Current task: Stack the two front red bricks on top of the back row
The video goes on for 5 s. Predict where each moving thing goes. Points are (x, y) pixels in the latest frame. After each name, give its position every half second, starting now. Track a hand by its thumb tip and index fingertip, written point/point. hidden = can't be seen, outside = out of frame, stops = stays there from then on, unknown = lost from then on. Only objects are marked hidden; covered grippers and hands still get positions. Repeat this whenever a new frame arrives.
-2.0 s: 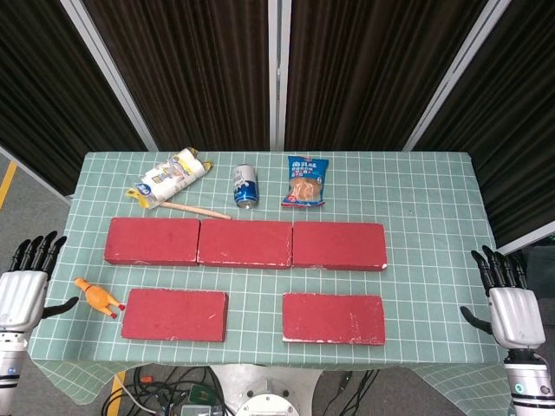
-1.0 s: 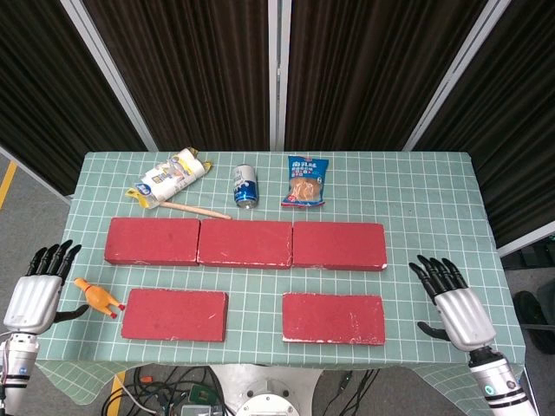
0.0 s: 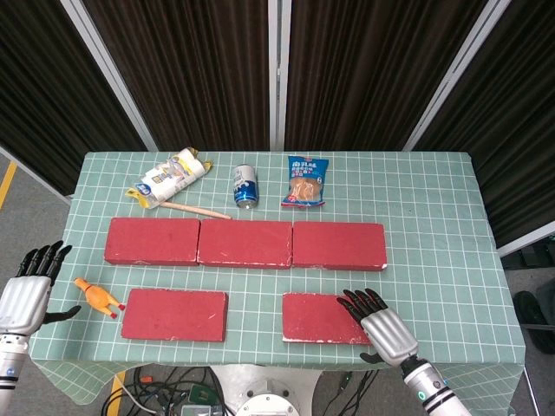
red brick with chipped edges: (333, 319) (332, 318) (331, 316) (326, 305) (312, 266) (291, 241) (282, 236) (279, 238) stops
left robot hand: (81, 307)/(71, 246) (76, 307)/(67, 247) (75, 308)/(65, 247) (74, 309)/(65, 248) (73, 311)/(63, 248) (74, 312)/(64, 251) (73, 314)/(66, 254) stops
right robot hand: (361, 354)/(337, 298) (352, 348)/(331, 292) (346, 342)/(326, 288) (341, 331)/(322, 275) (329, 293)/(309, 235) (307, 266)/(285, 212) (296, 261)/(277, 207) (293, 263)/(275, 210) stops

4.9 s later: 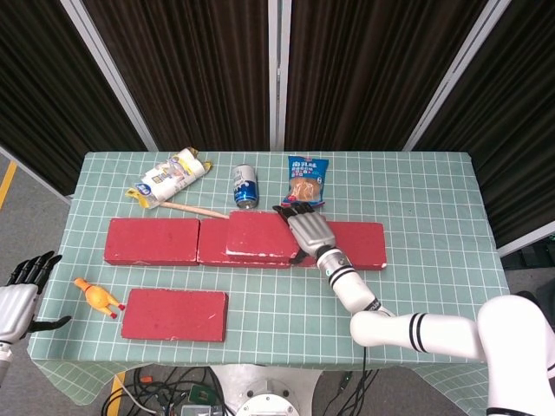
red brick: (175, 315) (175, 315) (175, 315) (175, 315) (175, 315) (175, 315) (175, 315) (175, 315) (175, 313) (174, 312) (160, 295)
left robot hand: (71, 317)/(62, 256) (71, 318)/(62, 256) (71, 319)/(62, 257) (71, 318)/(62, 257) (72, 318)/(64, 257) (94, 325)/(94, 264) (140, 342)/(155, 282) (165, 342)/(180, 284) (175, 339)/(189, 283) (181, 338)/(195, 282) (169, 323)/(181, 264)
right robot hand: (290, 261)/(273, 207) (289, 262)/(272, 209) (288, 262)/(270, 210) (288, 263)/(269, 212) (287, 263)/(268, 211) (305, 258)/(285, 198) (364, 257)/(359, 189) (405, 264)/(413, 195) (419, 266)/(432, 199) (430, 267)/(447, 200) (437, 266)/(458, 199)

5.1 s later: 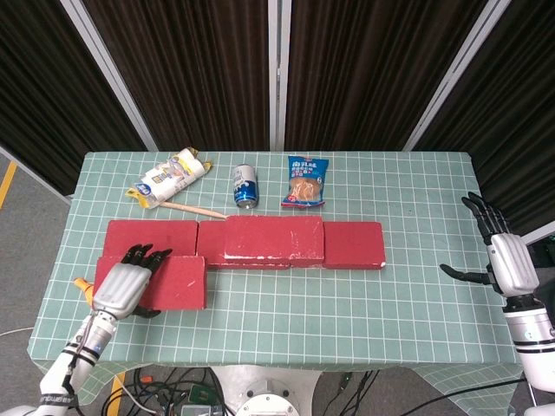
red brick: (150, 283) (156, 251) (166, 240) (173, 239) (177, 239) (180, 237) stops
left robot hand: (160, 311)/(172, 250) (163, 278)/(177, 220) (173, 264)/(186, 210) (179, 263)/(192, 210) (184, 263)/(197, 211) (187, 261)/(199, 208) (189, 261)/(201, 209) (190, 262)/(202, 209) stops
right robot hand: (441, 265)/(462, 198) (444, 276)/(467, 206) (447, 281)/(473, 212) (454, 278)/(484, 211) (459, 277)/(487, 211) (456, 279)/(485, 211) (454, 278)/(482, 211) (452, 278)/(479, 211) (453, 279)/(480, 211) (454, 278)/(482, 211) (457, 279)/(487, 211)

